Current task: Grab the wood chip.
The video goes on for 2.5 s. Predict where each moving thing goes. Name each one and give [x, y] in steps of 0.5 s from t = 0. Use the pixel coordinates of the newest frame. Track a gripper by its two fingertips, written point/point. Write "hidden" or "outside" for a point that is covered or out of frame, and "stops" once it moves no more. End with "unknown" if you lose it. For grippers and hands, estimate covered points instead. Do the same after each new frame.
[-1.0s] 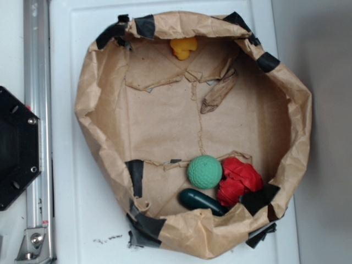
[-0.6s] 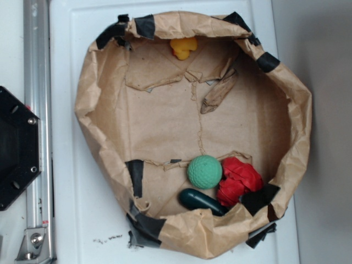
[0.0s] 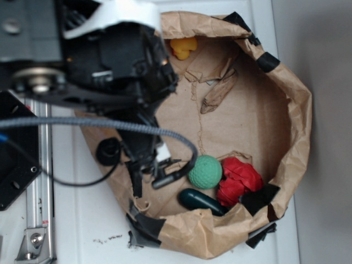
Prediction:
black robot gripper: [164, 165]/[144, 74] [197, 146]/[178, 72] [212, 136]/[193, 70] [228, 127]/[209, 68] [228, 115]/[214, 75] [224, 104]/[216, 84]

